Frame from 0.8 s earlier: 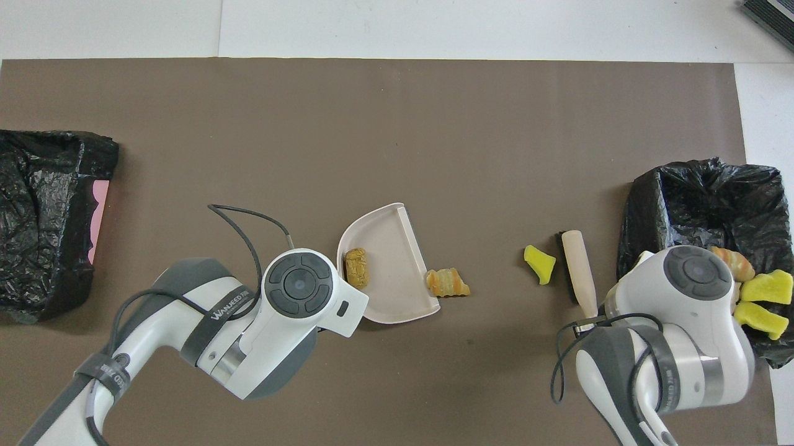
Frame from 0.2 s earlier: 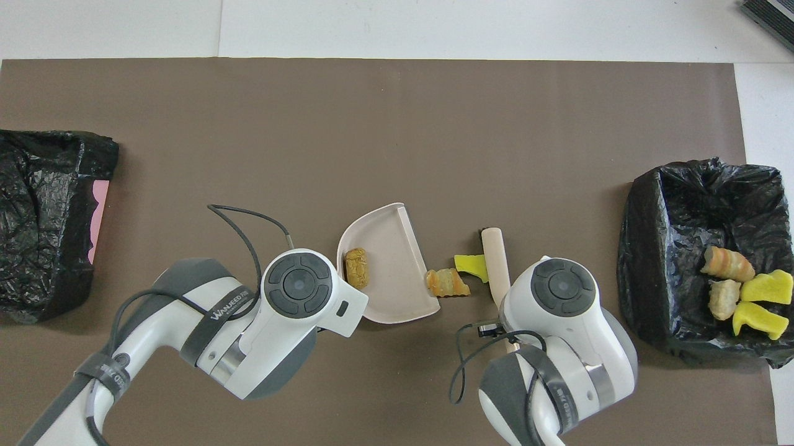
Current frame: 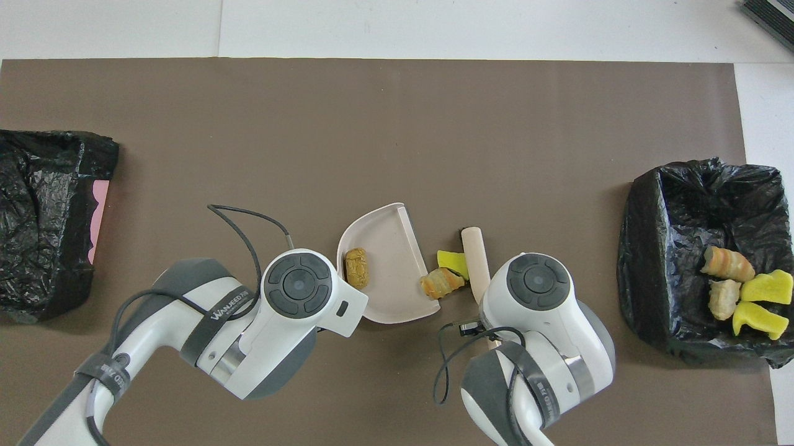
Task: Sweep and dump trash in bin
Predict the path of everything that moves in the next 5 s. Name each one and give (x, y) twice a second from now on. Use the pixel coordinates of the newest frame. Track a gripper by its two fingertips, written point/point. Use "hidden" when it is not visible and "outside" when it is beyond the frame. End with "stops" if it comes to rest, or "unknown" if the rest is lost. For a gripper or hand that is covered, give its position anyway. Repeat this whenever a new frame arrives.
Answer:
beige dustpan: (380, 266) (380, 266) (371, 264) (345, 256) (252, 232) (123, 199) (23, 198) (2, 217) hidden hidden (10, 209)
beige hand brush: (484, 301) (436, 301) (451, 290) (464, 284) (440, 299) (393, 339) (368, 364) (359, 370) stops
yellow scrap: (453, 263) (402, 265) (389, 262) (363, 254) (273, 229) (144, 198) (42, 190) hidden hidden (2, 203) hidden
striped croissant piece: (442, 282) (400, 297) (386, 296) (357, 290) (267, 269) (150, 241) (52, 234) hidden hidden (23, 240) hidden
brown nugget: (356, 268) (356, 268) (350, 264) (326, 254) (232, 228) (102, 205) (4, 197) hidden hidden (9, 212) hidden
robot's left gripper: (310, 299)/(306, 284) (310, 299)/(306, 284) (310, 295)/(306, 280) (279, 278)/(277, 262) (165, 252)/(163, 234) (11, 241)/(5, 222) outside outside outside outside outside
robot's right gripper: (496, 327)/(484, 329) (446, 330)/(433, 332) (451, 321)/(438, 323) (483, 308)/(469, 310) (454, 331)/(440, 332) (404, 373)/(390, 375) (375, 398)/(362, 399) (384, 388)/(341, 390) (437, 337)/(379, 340) (496, 280)/(434, 295) (597, 250)/(533, 266)

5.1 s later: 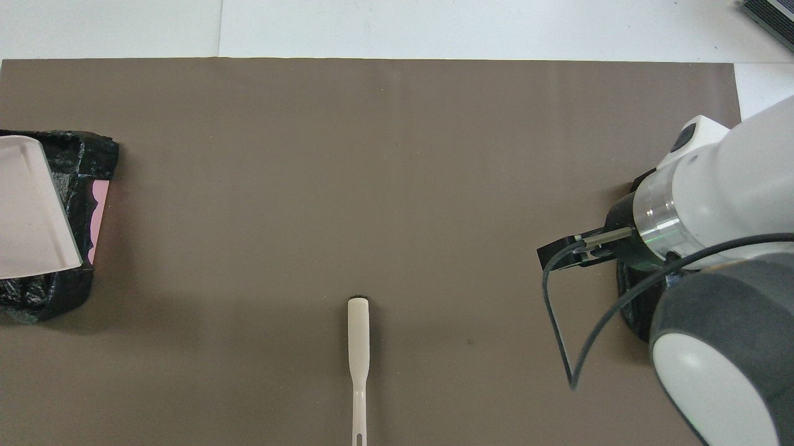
beige dustpan: (10, 209) (125, 184) (233, 170) (323, 158) (355, 157) stops
robot's left gripper: outside (47, 248)/(32, 234) (197, 241)/(181, 233) (316, 231)/(301, 228) (358, 218)/(343, 217) (363, 215)/(348, 214) (367, 207)/(338, 207) (313, 193)/(259, 188) (192, 199)/(124, 190) (96, 225)/(15, 215) (71, 226)/outside
robot's right gripper: (610, 247)/(547, 262) (653, 236)/(592, 253) (717, 226)/(656, 241) (769, 220)/(706, 231) (774, 224)/(707, 224) (773, 224)/(707, 224) (772, 210)/(705, 210) (775, 197)/(707, 198) stops

